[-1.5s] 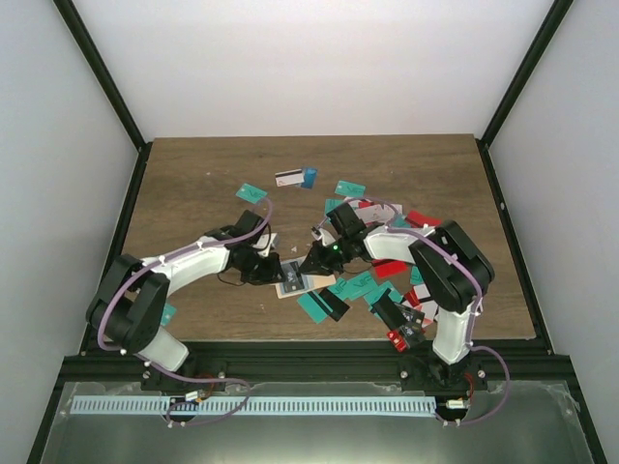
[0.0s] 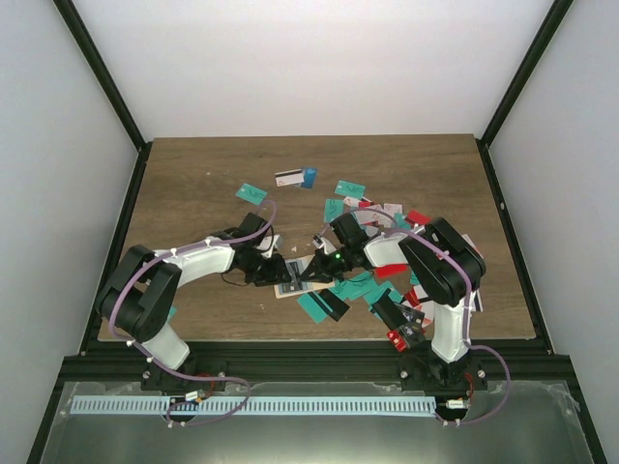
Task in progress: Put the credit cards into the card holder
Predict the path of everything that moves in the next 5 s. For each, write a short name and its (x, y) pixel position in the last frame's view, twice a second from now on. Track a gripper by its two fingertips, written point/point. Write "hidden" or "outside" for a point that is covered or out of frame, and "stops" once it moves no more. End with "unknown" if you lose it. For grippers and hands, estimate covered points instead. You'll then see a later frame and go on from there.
black VIP card: (292, 276) (294, 275) (298, 274) (305, 272) (311, 269) (318, 267) (319, 267) hidden hidden hidden hidden
robot's left gripper: (281, 282)/(291, 280) (285, 277)/(294, 276) (289, 274)/(298, 272) (293, 269)/(301, 267) (302, 263)/(309, 261) (332, 258)/(342, 257) (335, 269)/(348, 270) (339, 290)/(352, 294) (335, 304)/(348, 309) stops
robot's right gripper: (302, 279)/(302, 280) (302, 279)/(302, 279) (302, 279)/(302, 279) (305, 272)/(309, 273) (311, 260)/(321, 262) (340, 247)/(356, 251) (363, 280)/(391, 291) (378, 301)/(410, 321) (382, 323)/(410, 353) (385, 325)/(404, 354) (383, 326)/(394, 343)

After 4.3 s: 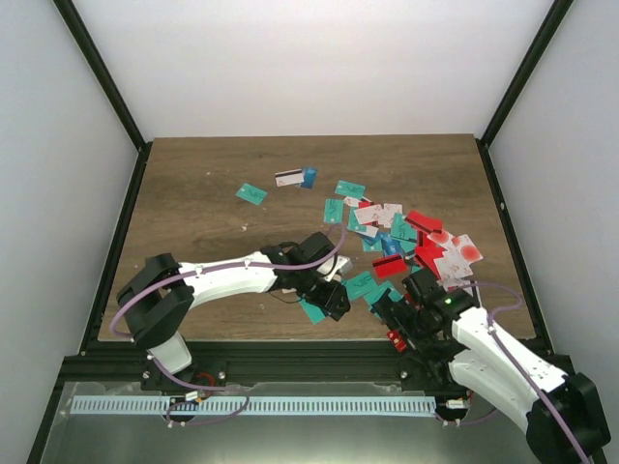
red VIP card: (399, 337) (396, 333) hidden hidden hidden hidden (338, 217) (328, 216) (324, 217) (326, 232) (320, 246)
black card with stripe: (389, 311) (387, 303) (384, 297) (379, 291) (374, 285) stops
robot's left gripper: (336, 304)/(349, 309) (335, 304)/(348, 310) (335, 304)/(347, 310) (338, 302)/(351, 308) (341, 299)/(354, 305) (333, 261)/(349, 263) (321, 229)/(327, 227) (325, 222)/(325, 222) (321, 225)/(321, 224) (307, 236)/(319, 232) (271, 268)/(291, 266)
robot's right gripper: (384, 324)/(407, 354) (384, 327)/(397, 347) (385, 330)/(394, 342) (393, 324)/(397, 329) (399, 316)/(400, 316) (380, 263)/(380, 264) (338, 235)/(338, 235) (328, 237)/(333, 237) (326, 217)/(327, 217) (330, 225)/(330, 225) (327, 250)/(328, 250)

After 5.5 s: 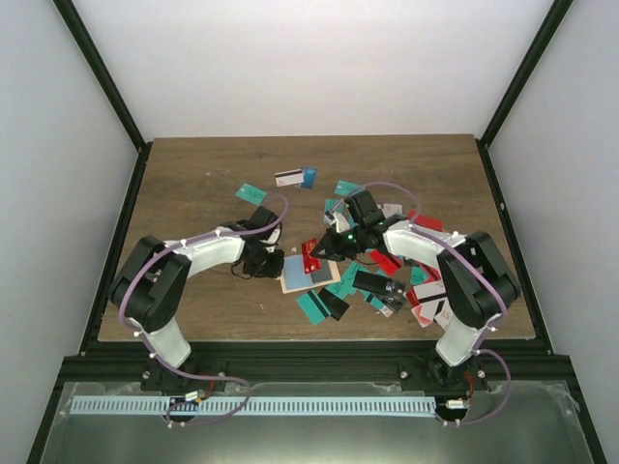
red VIP card: (310, 255) (306, 259) (304, 266) (301, 272) (298, 274) stops
robot's left gripper: (275, 273)/(280, 273) (275, 273)/(277, 273) (275, 272)/(277, 273) (277, 272)/(279, 272) (277, 272)/(279, 272) (279, 272)/(280, 272) (281, 273)/(283, 273) (281, 274)/(282, 274) (279, 275)/(281, 275) (266, 273)/(280, 273) (272, 264)/(287, 262)
robot's right gripper: (312, 255)/(313, 255) (307, 258)/(307, 258) (305, 268)/(305, 268) (300, 272)/(301, 272) (298, 274)/(298, 274) (298, 274)/(306, 277) (300, 273)/(312, 276) (305, 278)/(308, 279) (301, 279)/(304, 280) (298, 277)/(309, 279) (298, 265)/(310, 266)

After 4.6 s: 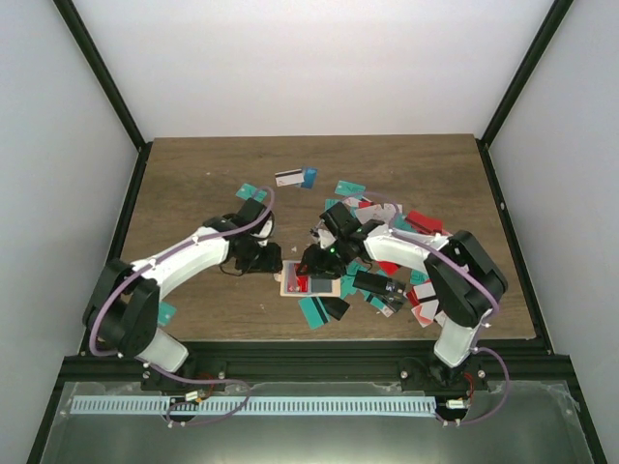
robot's left gripper: (265, 267)/(282, 267) (279, 267)/(291, 266) (287, 282)/(301, 280) (286, 283)/(301, 281) (281, 284)/(300, 283) (282, 284)/(297, 283) (286, 285)/(298, 284) (290, 276)/(304, 276) (295, 281)/(309, 280) (293, 284)/(309, 284) (291, 284)/(309, 283)
robot's right gripper: (297, 274)/(311, 276) (300, 265)/(309, 266) (301, 273)/(304, 273) (304, 279)/(306, 280) (305, 282)/(305, 282) (304, 283)/(304, 283) (306, 284)/(306, 284) (307, 277)/(308, 277) (312, 280)/(313, 280) (313, 285)/(313, 285) (313, 286)/(313, 286)

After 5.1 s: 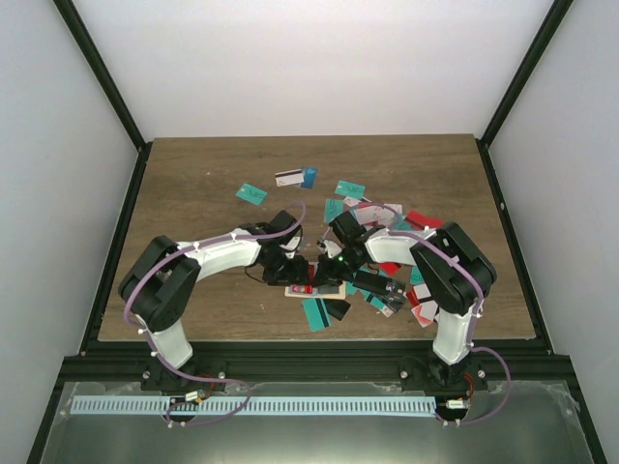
red VIP card: (303, 279) (303, 279) (303, 279) (306, 278) (309, 278) hidden hidden hidden (321, 271) stops
robot's left gripper: (291, 284)/(309, 283) (291, 284)/(310, 284) (298, 284)/(315, 282) (301, 284)/(310, 283) (298, 285)/(306, 285) (308, 284)/(308, 284) (305, 278)/(307, 278) (307, 276)/(314, 276) (322, 276)/(339, 276) (324, 264)/(343, 266) (307, 288)/(325, 292)
robot's right gripper: (313, 285)/(313, 285) (313, 286)/(313, 286) (313, 286)/(313, 286) (312, 286)/(312, 286) (312, 286)/(313, 286) (314, 287)/(314, 287) (324, 262)/(328, 263) (344, 261)/(356, 264) (351, 262)/(378, 268) (343, 254)/(371, 259) (353, 280)/(380, 294)

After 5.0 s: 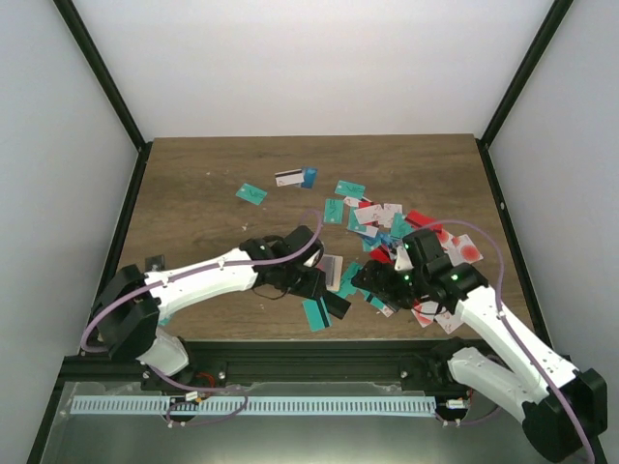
teal card with black stripe: (316, 313) (316, 313) (316, 313) (317, 314) (319, 315) (324, 319) (331, 325) (338, 331) (340, 331) (340, 328) (339, 326)
robot's left gripper: (308, 287)/(325, 291) (300, 296)/(317, 301) (296, 302)/(313, 307) (297, 306)/(314, 310) (302, 300)/(318, 305) (315, 308)/(328, 314) (321, 319)/(334, 325) (328, 327)/(340, 334) (331, 332)/(342, 338) (331, 338)/(343, 344) (329, 340)/(340, 346)
robot's right gripper: (353, 280)/(380, 294) (351, 285)/(375, 303) (333, 316)/(359, 332) (333, 327)/(360, 346) (335, 332)/(360, 353) (331, 329)/(353, 351) (330, 330)/(349, 350) (338, 335)/(349, 349) (341, 336)/(350, 347) (343, 335)/(349, 342) (344, 336)/(345, 337)

